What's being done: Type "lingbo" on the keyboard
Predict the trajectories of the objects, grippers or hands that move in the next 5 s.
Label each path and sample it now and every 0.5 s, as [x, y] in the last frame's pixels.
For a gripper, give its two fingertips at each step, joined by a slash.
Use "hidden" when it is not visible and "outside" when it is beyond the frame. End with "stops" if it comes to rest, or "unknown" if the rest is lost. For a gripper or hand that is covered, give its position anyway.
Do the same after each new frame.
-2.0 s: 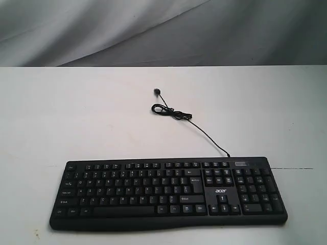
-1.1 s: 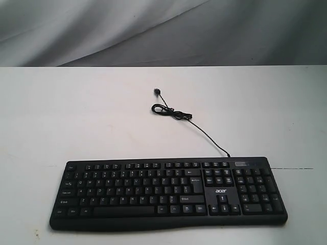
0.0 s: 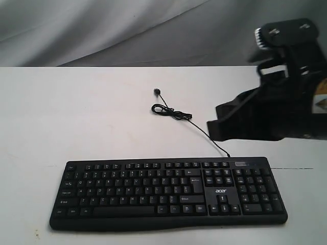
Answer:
robot's right gripper: [216, 113]/[216, 113] [156, 144]/[156, 144] [155, 161]/[155, 161] [157, 179]/[157, 179] [150, 184]/[150, 184] [152, 182]/[152, 182] [153, 183]/[153, 183] [154, 188]/[154, 188] [148, 175]/[148, 175] [141, 172]/[141, 172] [142, 174]/[142, 174]

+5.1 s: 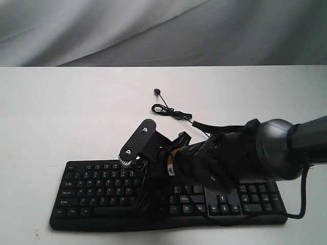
robot's right gripper: [142, 174]/[142, 174] [144, 178]/[144, 178] [141, 170]/[141, 170] [127, 187]/[127, 187] [126, 195]/[126, 195] [126, 197]/[126, 197] [126, 196]/[126, 196] [113, 181]/[113, 181] [112, 185]/[112, 185] [114, 189]/[114, 189] [119, 178]/[119, 178]

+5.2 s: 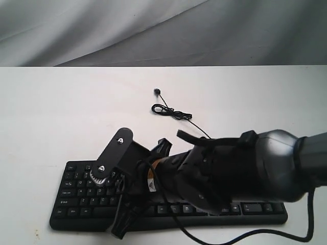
robot's right gripper: [118, 188]/[118, 188] [115, 197]/[115, 197] [116, 198]/[116, 198] [117, 200]/[117, 200] [130, 171]/[130, 171] [152, 166]/[152, 166] [153, 175]/[153, 175] [152, 175]/[152, 175] [149, 162]/[149, 162] [181, 149]/[181, 149] [225, 125]/[225, 125]

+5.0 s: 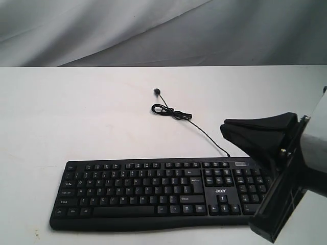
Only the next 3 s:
robot's right gripper: [225, 125]/[225, 125] [262, 108]/[262, 108] outside outside outside outside outside

